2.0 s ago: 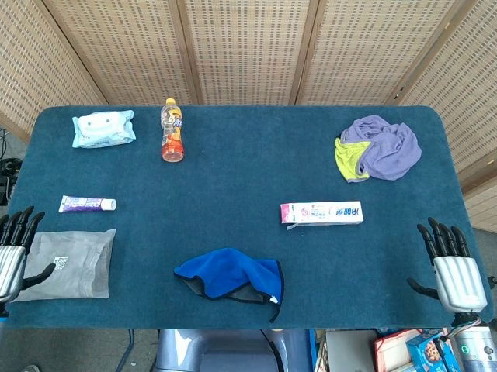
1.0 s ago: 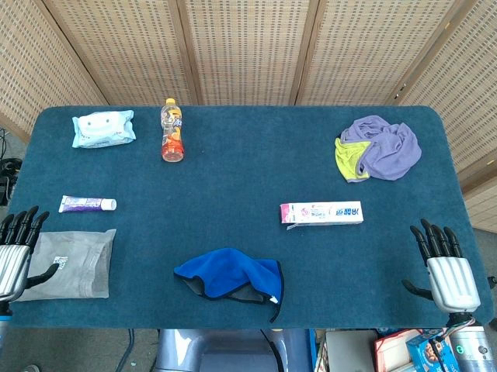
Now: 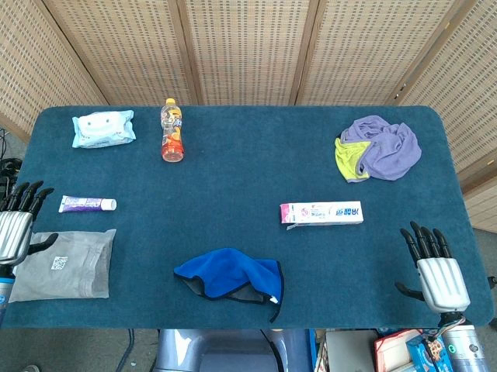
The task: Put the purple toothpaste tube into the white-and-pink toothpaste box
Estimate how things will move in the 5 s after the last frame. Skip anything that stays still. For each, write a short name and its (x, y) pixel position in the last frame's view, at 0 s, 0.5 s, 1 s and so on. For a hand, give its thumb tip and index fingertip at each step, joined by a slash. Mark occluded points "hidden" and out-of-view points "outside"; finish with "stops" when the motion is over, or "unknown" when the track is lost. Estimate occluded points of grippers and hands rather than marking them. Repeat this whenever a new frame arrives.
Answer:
purple toothpaste tube: (88, 204) (88, 204) (88, 204) (88, 204) (88, 204) (88, 204) (88, 204) (91, 207) (94, 199) (98, 190) (98, 185)
left robot hand: (57, 234)/(54, 189) (59, 221)/(62, 185) (60, 216)/(63, 184) (66, 215)/(71, 184) (74, 214)/(79, 186) (77, 215)/(83, 188) (83, 217)/(88, 194) (86, 215)/(90, 200) (91, 206)/(92, 193) (94, 197)/(93, 184) (93, 192)/(90, 180)
right robot hand: (396, 284)/(401, 229) (394, 284)/(399, 230) (393, 284)/(398, 230) (392, 284)/(396, 231) (393, 283)/(396, 230) (392, 282)/(396, 230) (391, 281)/(396, 229) (392, 280)/(397, 228) (392, 280)/(398, 227) (384, 278)/(387, 225) (366, 267)/(364, 216)

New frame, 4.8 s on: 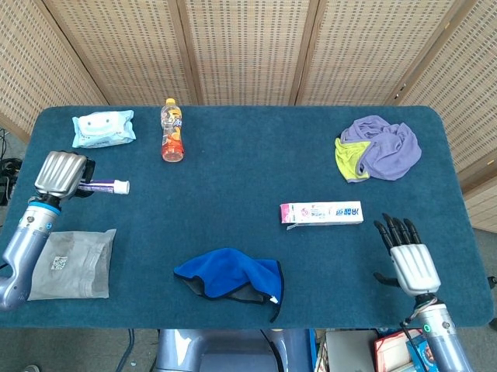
purple toothpaste tube: (96, 185) (101, 185) (105, 185) (106, 187) (107, 189) (109, 190) (120, 195) (139, 203) (156, 210) (166, 213) (159, 210)
white-and-pink toothpaste box: (322, 213) (322, 213) (322, 213) (322, 213) (322, 213) (321, 215) (307, 215) (287, 214) (273, 215) (276, 212) (276, 210)
left robot hand: (92, 192)/(89, 180) (96, 192)/(92, 179) (99, 192)/(96, 179) (100, 194)/(97, 182) (102, 196)/(99, 184) (103, 197)/(100, 185) (114, 202)/(113, 189) (131, 209)/(133, 196) (147, 216)/(151, 203) (158, 220)/(163, 206) (151, 216)/(155, 203)
right robot hand: (374, 274)/(375, 222) (353, 258)/(348, 207) (335, 242)/(326, 193) (335, 236)/(329, 191) (330, 231)/(326, 194) (324, 229)/(324, 200) (311, 228)/(312, 200) (292, 228)/(292, 198) (279, 229)/(278, 199) (281, 226)/(282, 197) (281, 225)/(284, 196)

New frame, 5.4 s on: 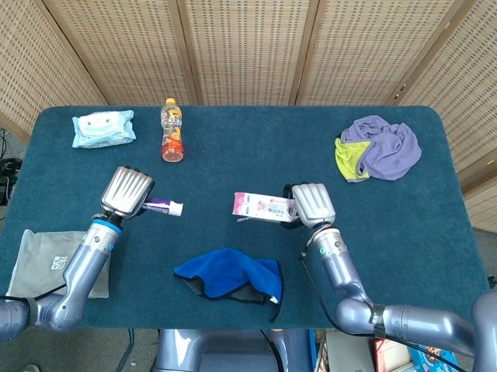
purple toothpaste tube: (150, 204) (167, 202) (180, 205) (189, 208) (200, 210) (212, 215) hidden hidden hidden hidden hidden
white-and-pink toothpaste box: (276, 209) (269, 211) (264, 214) (262, 216) (258, 218) (253, 221) (249, 223) (250, 223) (255, 220) (266, 211) (294, 204)
left robot hand: (143, 211)/(146, 198) (161, 210)/(163, 197) (174, 212)/(176, 199) (181, 214)/(183, 201) (189, 216)/(192, 203) (198, 220)/(202, 207) (204, 225)/(210, 211) (212, 224)/(217, 193) (222, 215)/(231, 182) (219, 204)/(236, 170) (200, 202)/(215, 167)
right robot hand: (282, 225)/(285, 195) (275, 227)/(278, 196) (270, 229)/(273, 198) (268, 231)/(271, 200) (264, 234)/(267, 203) (259, 236)/(262, 205) (255, 239)/(258, 208) (253, 238)/(257, 208) (252, 232)/(259, 204) (262, 227)/(273, 200) (290, 220)/(303, 195)

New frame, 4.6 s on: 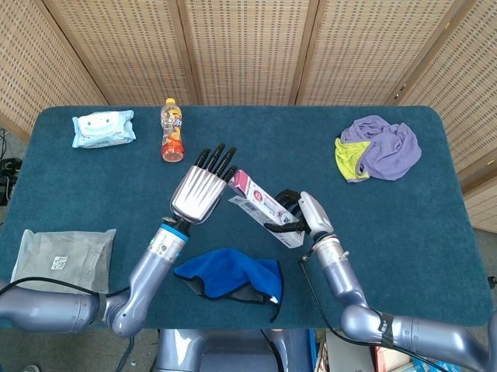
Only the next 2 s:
white-and-pink toothpaste box: (268, 209) (301, 203) (337, 210) (362, 236) (364, 249)
left robot hand: (218, 202)/(236, 167) (196, 202)/(210, 166) (166, 209)/(178, 171) (136, 232)/(149, 189) (129, 248)/(142, 202)
right robot hand: (265, 226)/(276, 199) (296, 219)/(310, 194) (334, 226)/(347, 201) (364, 251)/(373, 224) (367, 264)/(375, 238)

